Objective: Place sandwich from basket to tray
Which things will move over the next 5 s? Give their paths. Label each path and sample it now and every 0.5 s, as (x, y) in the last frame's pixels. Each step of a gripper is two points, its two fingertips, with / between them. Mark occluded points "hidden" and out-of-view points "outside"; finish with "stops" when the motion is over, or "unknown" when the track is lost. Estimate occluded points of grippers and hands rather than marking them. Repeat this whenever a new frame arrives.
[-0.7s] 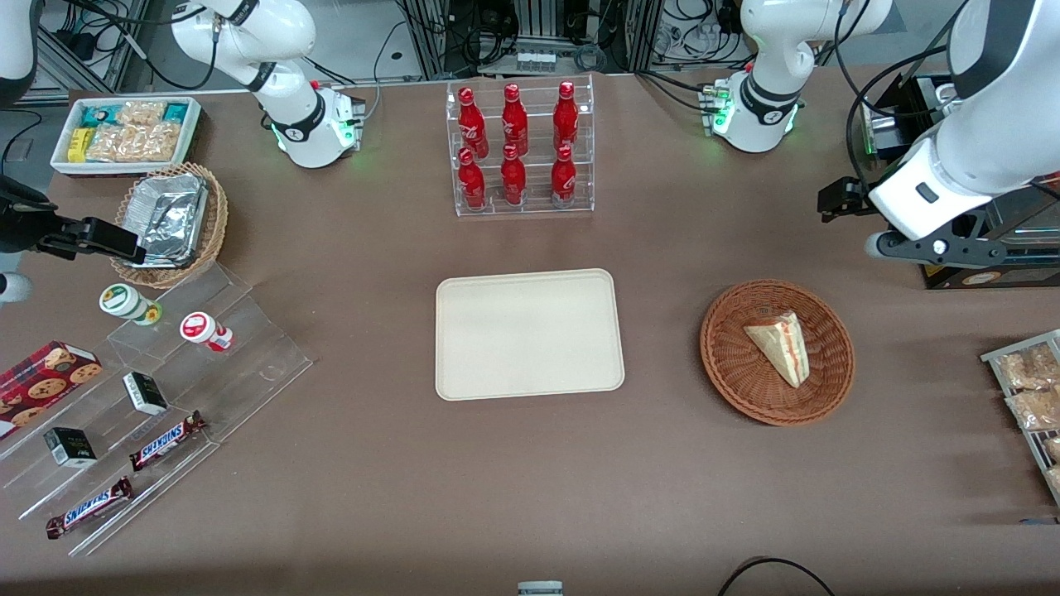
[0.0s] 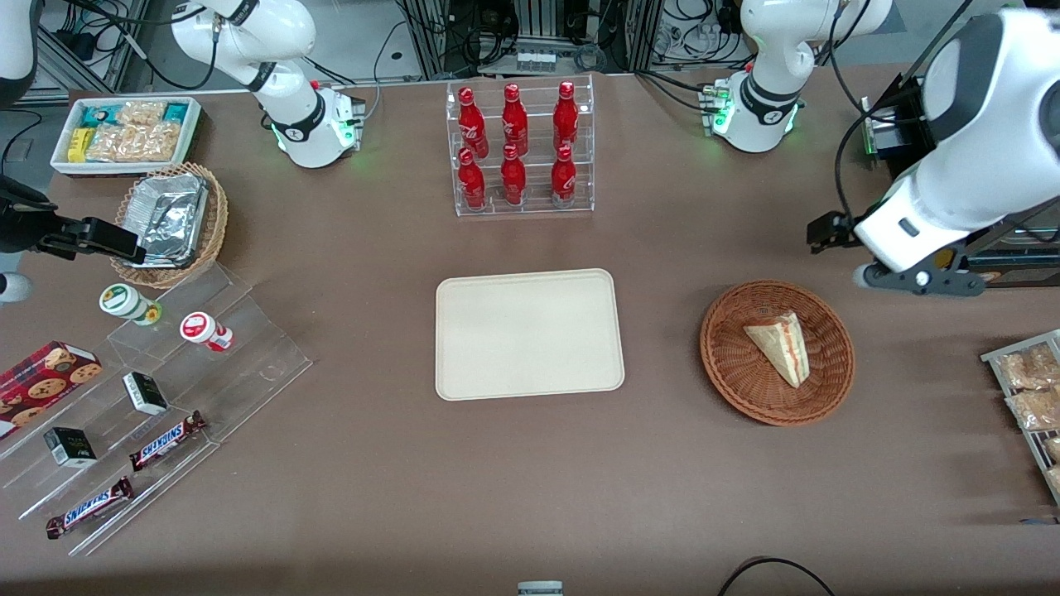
triangular sandwich: (780, 346) (780, 346) (780, 346) (780, 346) (780, 346) (780, 346) (780, 346) (780, 346) (771, 344) (717, 347) (627, 345)
gripper: (815, 248)/(879, 254) (782, 289)/(838, 295) (768, 305)/(819, 310) (774, 317)/(819, 303) (774, 331)/(810, 305) (769, 339)/(802, 312) (760, 342)/(792, 316) (767, 337)/(785, 323) (777, 330)/(783, 325) (724, 323)/(732, 320) (622, 319)/(630, 317)

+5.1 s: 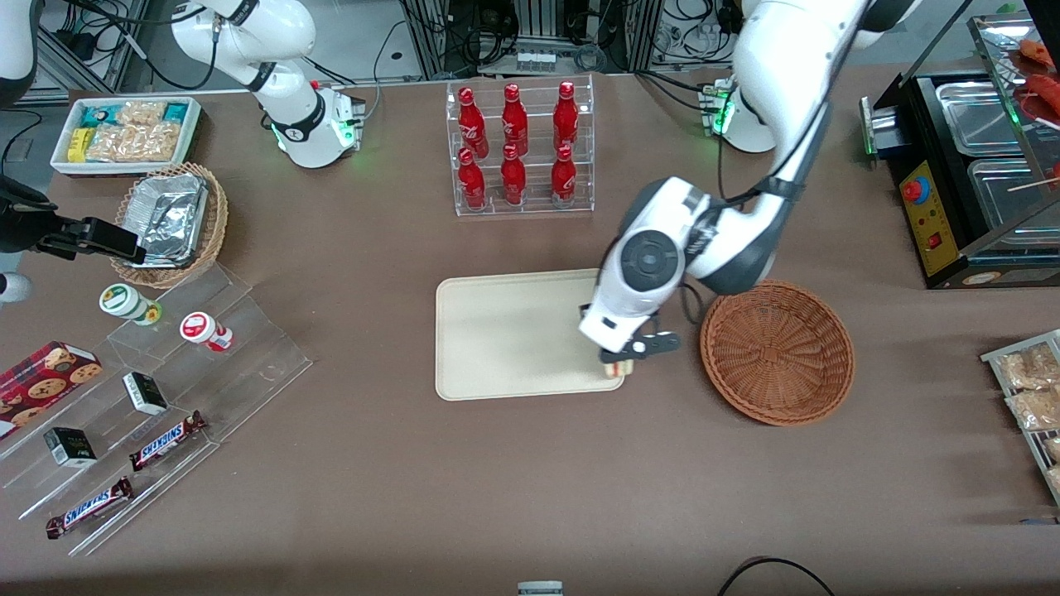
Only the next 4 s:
triangular sandwich: (613, 344) (539, 335) (531, 335) stops
gripper: (608, 317)/(616, 315) (536, 309)/(543, 308) (522, 313)/(528, 311) (522, 313)/(529, 312) (516, 317)/(532, 313) (497, 318)/(541, 307) (541, 317)/(591, 307) (667, 333)/(723, 331) (755, 304)/(814, 307)

